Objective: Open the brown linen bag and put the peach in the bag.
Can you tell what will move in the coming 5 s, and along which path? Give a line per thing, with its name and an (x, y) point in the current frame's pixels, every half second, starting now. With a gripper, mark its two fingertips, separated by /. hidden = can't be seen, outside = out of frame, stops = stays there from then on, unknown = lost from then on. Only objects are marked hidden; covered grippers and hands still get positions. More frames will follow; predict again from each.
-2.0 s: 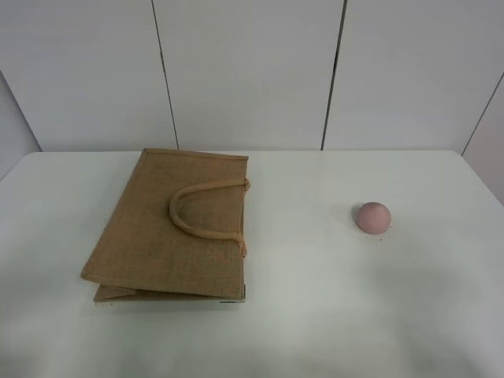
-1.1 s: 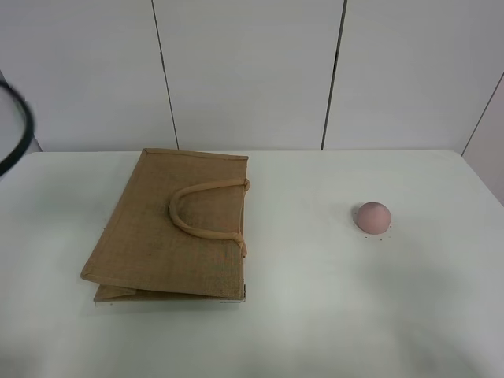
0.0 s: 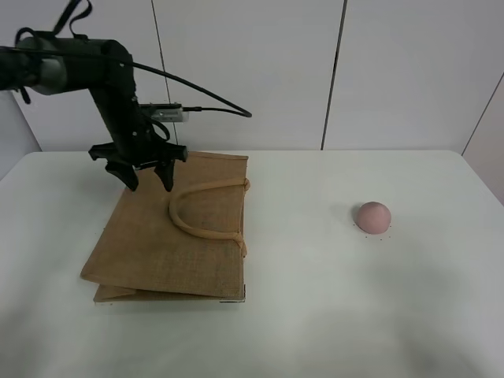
brown linen bag: (174, 227) (174, 227) (174, 229) (175, 230) (173, 228) (175, 219) (177, 210) (178, 203) stops
left gripper: (133, 191)/(169, 191) (150, 202)/(183, 204) (161, 218)/(192, 219) (173, 218)/(183, 220) (166, 187)/(175, 190) (152, 139)/(162, 141) (139, 90)/(149, 93) (128, 52)/(139, 55) (132, 54)/(143, 57) stops
right gripper: outside outside outside outside outside outside outside outside outside (380, 203)/(430, 200) (369, 205)/(403, 201)

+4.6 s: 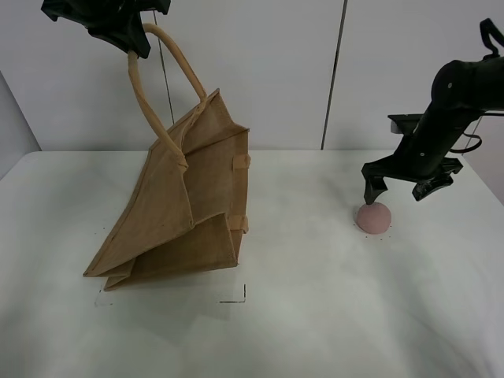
brown linen bag: (181, 205) (181, 205) (181, 205) (181, 205) (181, 204) (181, 202) (185, 201) (187, 201) (190, 202) stops
pink peach: (373, 217) (373, 210) (372, 202) (362, 150) (313, 129) (225, 146) (196, 165) (188, 178) (180, 198) stops
left gripper: (135, 55)/(146, 58) (135, 55)/(146, 58) (135, 55)/(146, 58) (135, 55)/(146, 58) (134, 54)/(145, 57) (129, 45)/(140, 48) (124, 37)/(136, 40) stops
right gripper: (369, 204)/(417, 200) (369, 205)/(400, 201) (369, 206)/(383, 202) (358, 158)/(365, 154) (309, 138)/(316, 135) (220, 159)/(227, 156) (189, 184)/(195, 178) (189, 189)/(204, 179) (205, 179)/(240, 165) (258, 171)/(302, 155) (342, 155)/(389, 148)

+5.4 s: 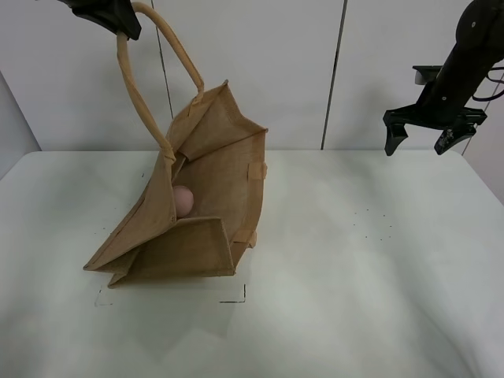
brown linen bag: (191, 201) (191, 201) (191, 201) (191, 201) (191, 201) (198, 213) (198, 224) (198, 228) stops
left gripper: (124, 37)/(136, 40) (124, 37)/(136, 40) (124, 37)/(136, 40) (124, 37)/(136, 40) (124, 37)/(136, 40) (142, 75)/(153, 78) (174, 157)/(183, 161) (171, 183)/(198, 184) (139, 176)/(171, 177) (92, 172)/(126, 171) (56, 161)/(95, 159)
right gripper: (388, 155)/(439, 154) (420, 195)/(480, 193) (479, 323)/(502, 321) outside outside outside outside outside outside outside outside

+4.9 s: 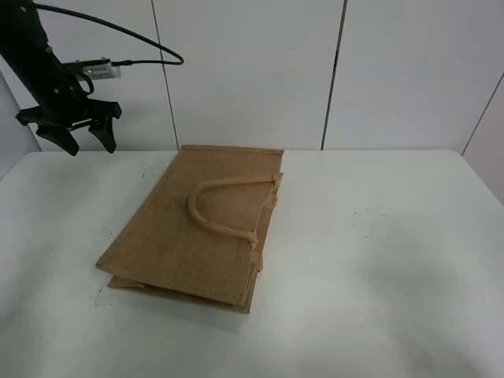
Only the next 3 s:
left gripper: (74, 155)/(112, 153) (0, 177)/(46, 178) outside outside outside outside outside

